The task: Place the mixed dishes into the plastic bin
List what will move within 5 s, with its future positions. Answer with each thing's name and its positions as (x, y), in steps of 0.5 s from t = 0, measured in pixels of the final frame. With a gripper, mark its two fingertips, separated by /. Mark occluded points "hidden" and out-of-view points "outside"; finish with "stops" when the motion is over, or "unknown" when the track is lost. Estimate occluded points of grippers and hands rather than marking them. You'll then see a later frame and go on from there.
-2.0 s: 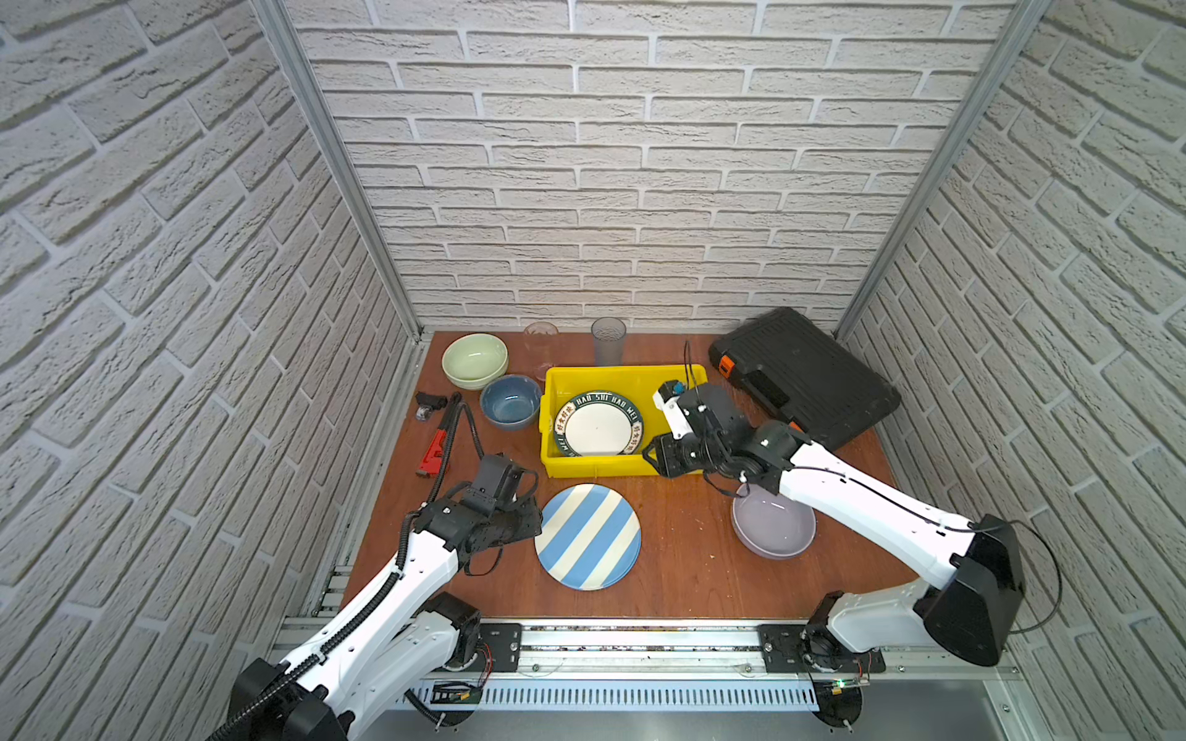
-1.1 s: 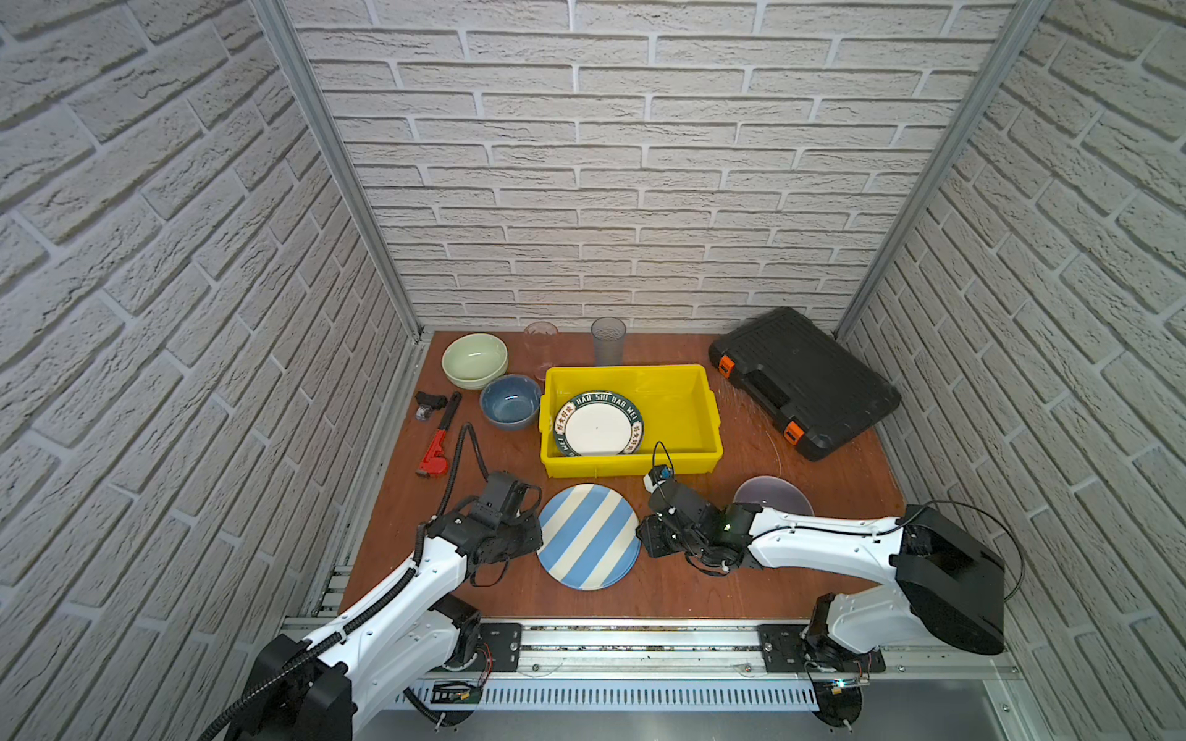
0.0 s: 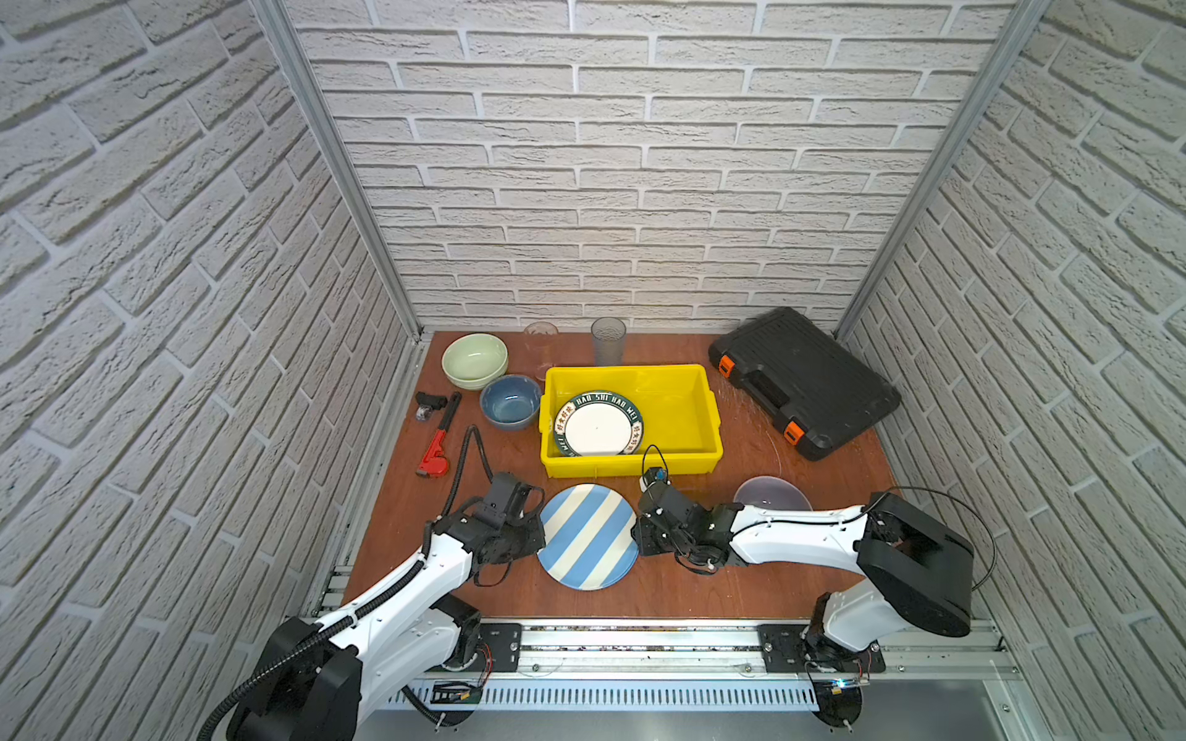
blue and white striped plate: (587, 535) (588, 534) (589, 534) (592, 531) (595, 528) (592, 527) (588, 525) (594, 530) (614, 472) (625, 423) (616, 417)
right gripper: (632, 530)/(637, 546) (631, 529)/(637, 545) (630, 529)/(637, 545) (630, 528)/(637, 542) (629, 524)/(636, 536) (626, 519)/(634, 531) (623, 514)/(632, 526) (631, 514)/(639, 524) (653, 461)/(660, 470) (661, 412)/(668, 421) (648, 406)/(656, 414)

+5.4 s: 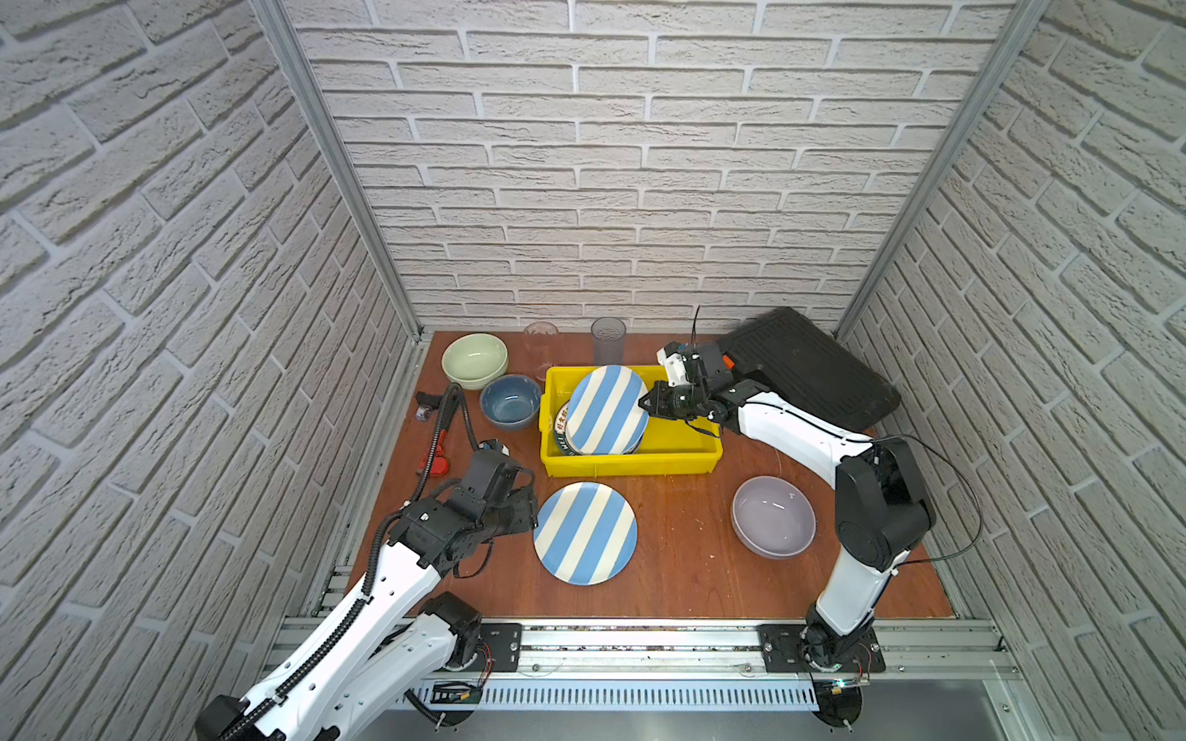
right gripper: (637, 400)/(645, 408) (630, 406)/(637, 413) (631, 414)/(638, 422) (632, 423)/(640, 431) (630, 428)/(639, 436) (627, 427)/(634, 438) (628, 419)/(631, 432) (630, 412)/(633, 427) (620, 416)/(624, 432) stops

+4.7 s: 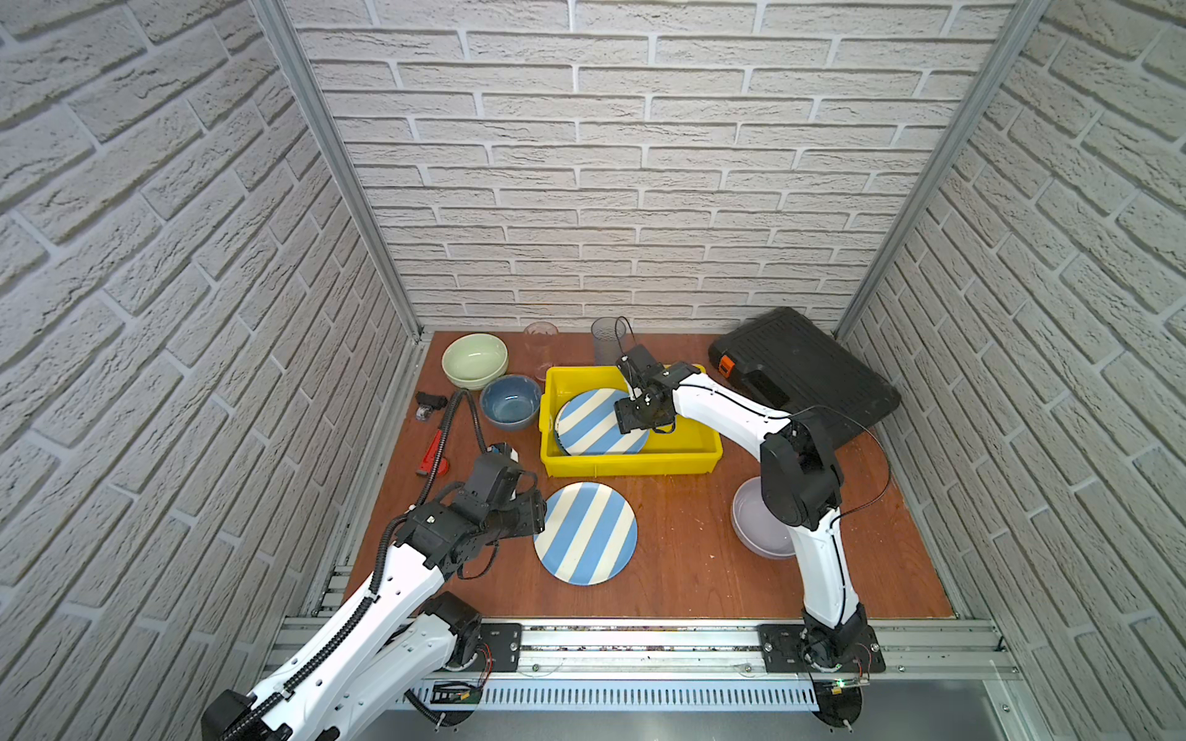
right gripper: (617, 417)/(623, 433) (619, 420)/(623, 437) (616, 421)/(620, 437) (619, 417)/(625, 433) (647, 449)/(659, 467) (649, 500)/(665, 520) (637, 523)/(652, 542) (626, 526)/(639, 542) (618, 526)/(631, 539) (614, 524)/(627, 535) (611, 514)/(623, 525)

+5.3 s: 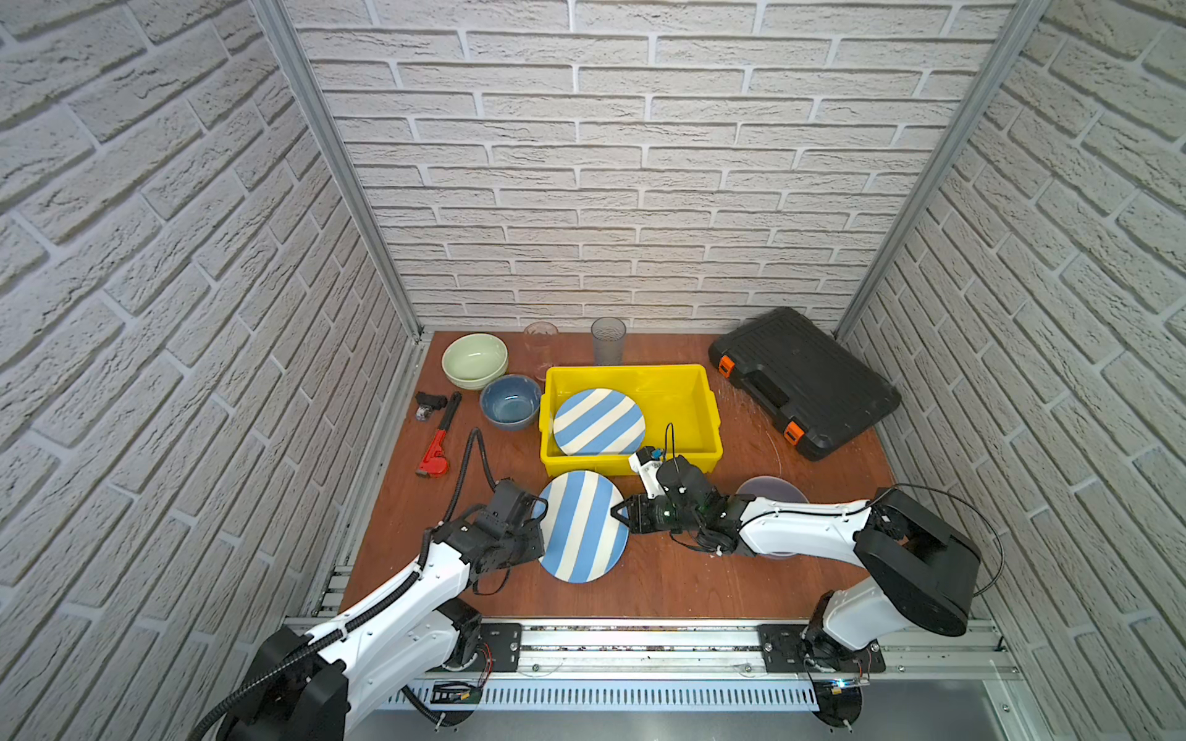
blue and white striped plate: (582, 526) (589, 520) (596, 514) (603, 468) (611, 403) (601, 407) (599, 411) (599, 415) stops
left gripper: (541, 534)/(543, 552) (538, 525)/(540, 543) (536, 516)/(538, 534) (533, 509)/(535, 529) stops
right gripper: (610, 509)/(621, 521) (618, 501)/(628, 512) (626, 493)/(635, 503) (633, 450)/(642, 460) (642, 389)/(650, 399) (628, 396)/(637, 404) (625, 401)/(634, 410) (625, 409)/(634, 418) (627, 417)/(636, 426) (627, 425)/(637, 434) (629, 428)/(637, 439)

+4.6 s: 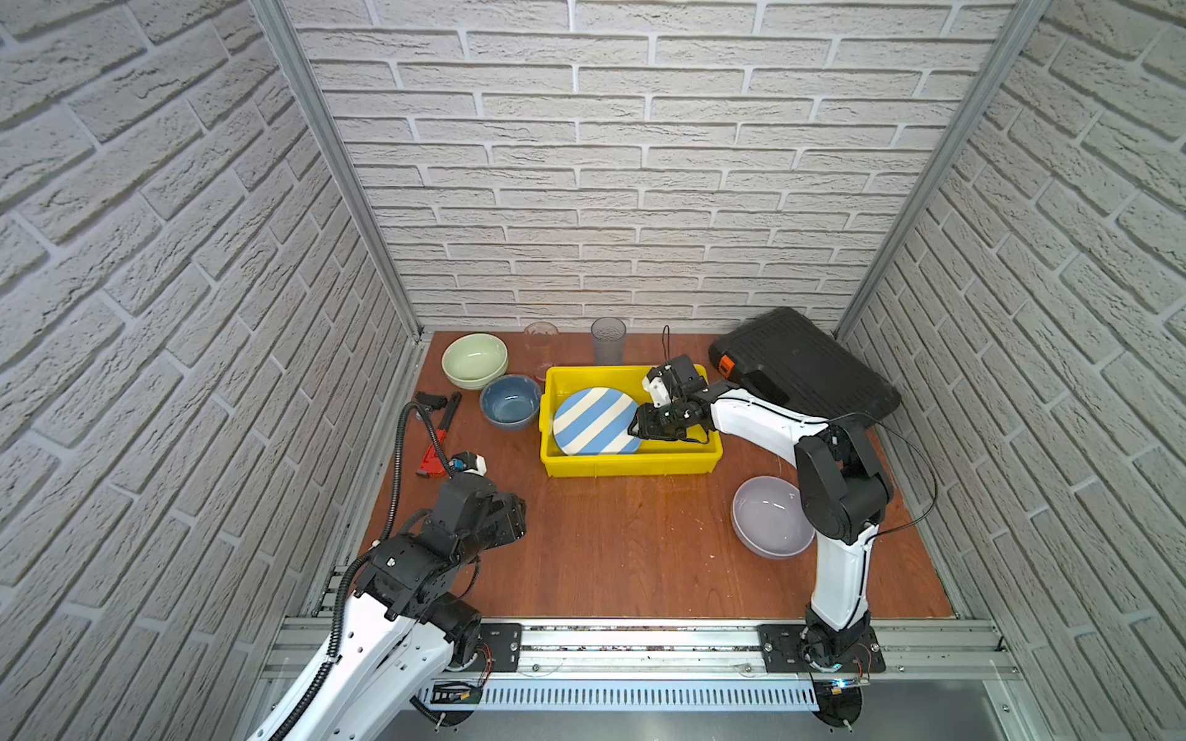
lavender bowl: (773, 517) (773, 517) (773, 517) (773, 517) (773, 517) (773, 517) (762, 510) (749, 501) (749, 502) (746, 505) (735, 498)
left gripper: (523, 508)/(524, 532) (524, 508)/(526, 532) (522, 496)/(525, 521) (519, 484)/(523, 510) (510, 472)/(515, 498) (507, 470)/(513, 496) (507, 472)/(512, 498) (506, 474)/(510, 500) (506, 474)/(510, 502) (505, 469)/(510, 494) (499, 460)/(506, 485)
right gripper: (626, 428)/(636, 437) (630, 428)/(637, 439) (686, 446)/(693, 459) (741, 463)/(749, 479) (776, 481)/(783, 496) (781, 494)/(791, 507) (776, 499)/(787, 512) (772, 502)/(781, 515) (771, 504)/(780, 515) (770, 505)/(779, 516) (760, 496)/(770, 507)

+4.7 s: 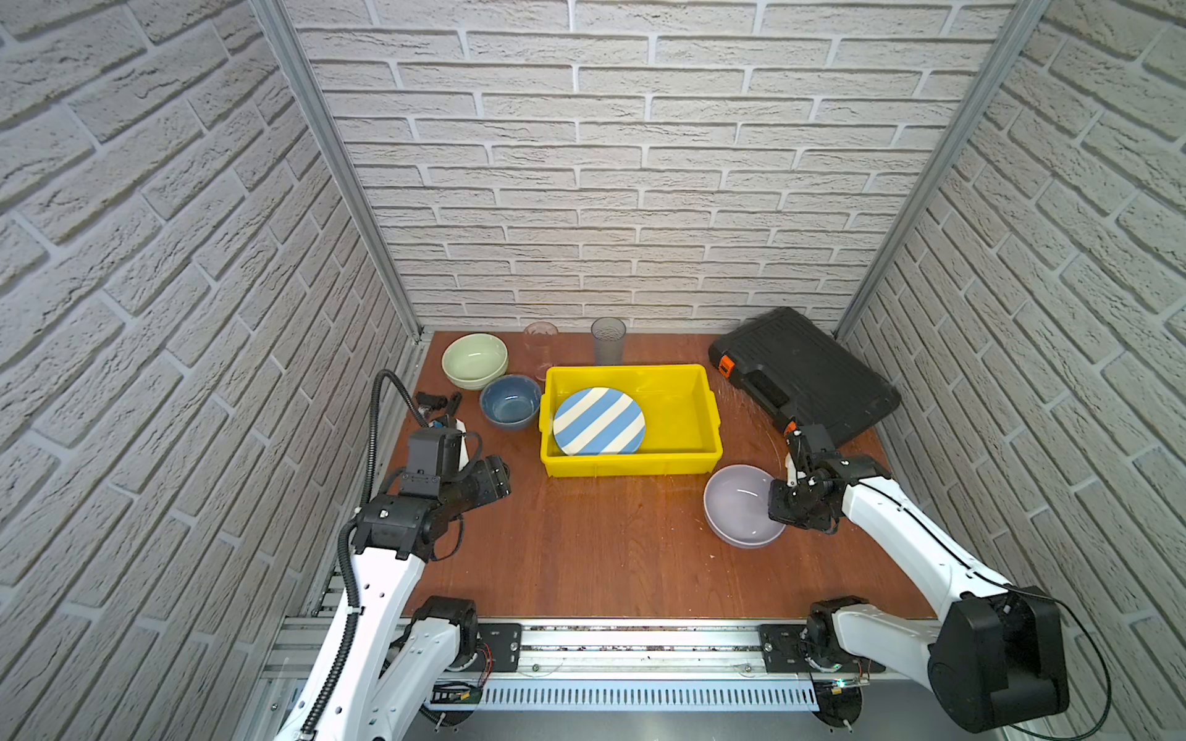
lavender bowl: (745, 506) (728, 492) (703, 459) (669, 430) (632, 411) (610, 413) (604, 413) stops
left gripper: (504, 467)/(510, 491) (496, 456)/(503, 482) (496, 455)/(504, 482) (502, 459)/(509, 487) (508, 461)/(513, 489) (510, 461)/(515, 487) (515, 459)/(517, 485) (515, 458)/(517, 485) (515, 458)/(517, 485) (515, 458)/(517, 485) (503, 436)/(506, 462)
right gripper: (769, 506)/(778, 517) (754, 490)/(764, 501) (729, 453)/(738, 463) (694, 422)/(702, 432) (658, 402)/(663, 413) (634, 406)/(639, 417) (626, 406)/(632, 417) (622, 404)/(628, 416) (619, 395)/(625, 410) (621, 387)/(626, 402) (644, 406)/(662, 428)

